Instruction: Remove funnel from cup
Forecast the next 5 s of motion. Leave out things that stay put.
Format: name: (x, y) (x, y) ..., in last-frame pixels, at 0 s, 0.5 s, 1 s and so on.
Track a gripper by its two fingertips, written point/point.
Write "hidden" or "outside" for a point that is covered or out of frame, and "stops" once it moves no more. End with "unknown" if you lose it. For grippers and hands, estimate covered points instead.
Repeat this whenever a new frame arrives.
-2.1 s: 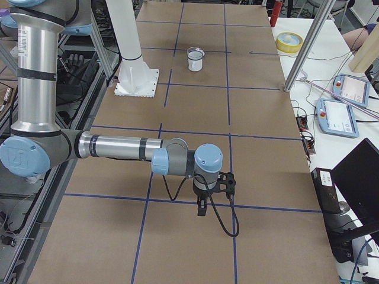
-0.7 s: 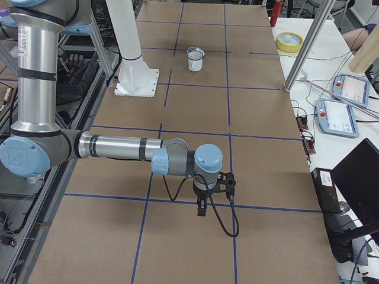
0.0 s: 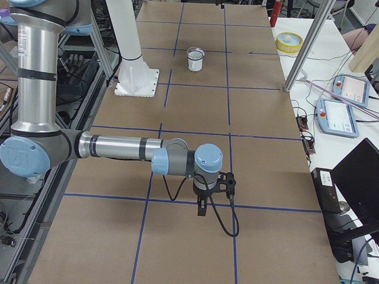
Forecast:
clear funnel: (195, 53) (195, 53) (195, 53) (195, 53) (195, 53) (195, 52) (208, 48) (229, 43) (240, 44) (243, 52) (243, 57)
robot's left gripper: (216, 15)/(222, 18) (206, 34)/(214, 39) (199, 48)/(207, 54) (197, 53)/(204, 59) (197, 57)/(201, 60) (199, 58)/(199, 58) (214, 42)/(215, 42) (235, 33)/(235, 33) (248, 41)/(248, 40) (248, 48)/(248, 47) (244, 54)/(244, 54)

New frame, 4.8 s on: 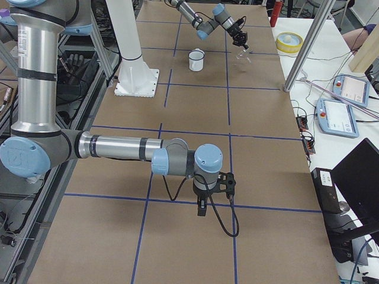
robot's left gripper: (246, 51)/(246, 51) (242, 56)/(242, 56) (239, 57)/(243, 55) (226, 51)/(234, 47) (212, 42)/(220, 44) (201, 45)/(209, 50) (195, 49)/(202, 54) (193, 50)/(199, 55) (195, 52)/(198, 54) (195, 44)/(198, 46) (196, 41)/(199, 43)

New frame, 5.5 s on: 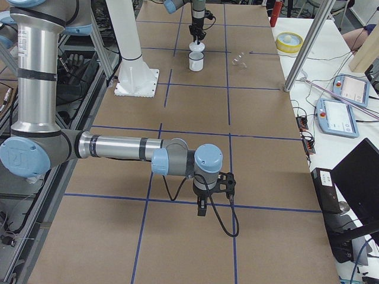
robot's left gripper: (193, 46)/(197, 49) (192, 49)/(195, 52) (192, 50)/(195, 53) (192, 51)/(195, 53) (193, 51)/(196, 53) (193, 51)/(196, 54) (193, 51)/(196, 54) (191, 48)/(199, 54) (193, 45)/(201, 52) (209, 27)/(215, 33) (220, 1)/(223, 8)

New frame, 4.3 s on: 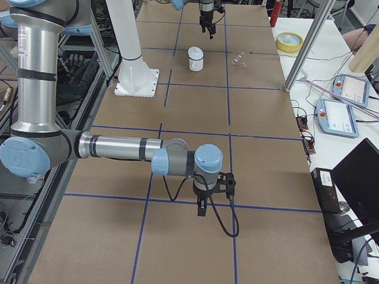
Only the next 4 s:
robot's left gripper: (203, 35)/(210, 41) (218, 10)/(222, 16) outside outside outside stops

